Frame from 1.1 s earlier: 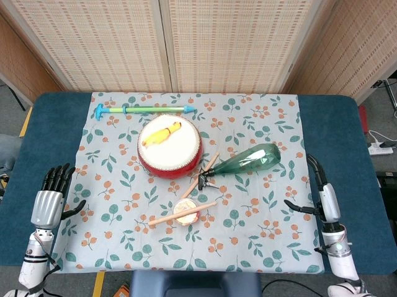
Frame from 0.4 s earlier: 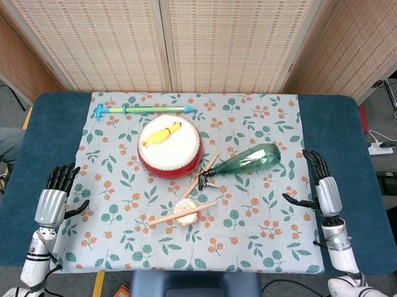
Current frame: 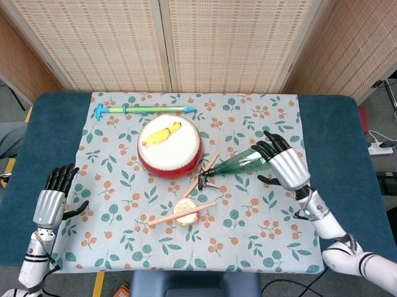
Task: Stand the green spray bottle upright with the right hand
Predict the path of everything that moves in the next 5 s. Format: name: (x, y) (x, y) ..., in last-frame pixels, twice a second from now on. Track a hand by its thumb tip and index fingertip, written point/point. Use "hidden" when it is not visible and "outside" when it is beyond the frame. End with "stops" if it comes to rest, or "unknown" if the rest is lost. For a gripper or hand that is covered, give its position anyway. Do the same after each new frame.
green spray bottle: (246, 161) (246, 161) (246, 161) (246, 161) (248, 163) (249, 161) (254, 153) (268, 159) (251, 169) (243, 167) (241, 168)
left robot hand: (88, 201)/(79, 168) (85, 200)/(74, 166) (86, 200)/(75, 166) (87, 202)/(77, 167) (90, 203)/(80, 169) (91, 203)/(82, 169) (93, 204)/(86, 170) (94, 203)/(86, 169) (94, 201)/(85, 167) (96, 199)/(86, 166) (96, 198)/(85, 165)
right robot hand: (258, 177)/(251, 147) (238, 178)/(223, 152) (235, 176)/(223, 152) (231, 178)/(220, 155) (230, 177)/(221, 156) (230, 172)/(224, 149) (243, 162)/(249, 142) (269, 163)/(273, 139) (252, 175)/(254, 152) (245, 171)/(247, 148) (242, 170)/(243, 149)

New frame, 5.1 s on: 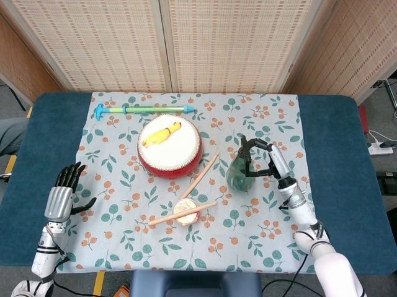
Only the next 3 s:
right robot hand: (241, 171)/(242, 149) (237, 172)/(238, 151) (235, 173)/(236, 152) (237, 176)/(238, 154) (241, 179)/(242, 155) (242, 183)/(239, 155) (248, 189)/(244, 152)

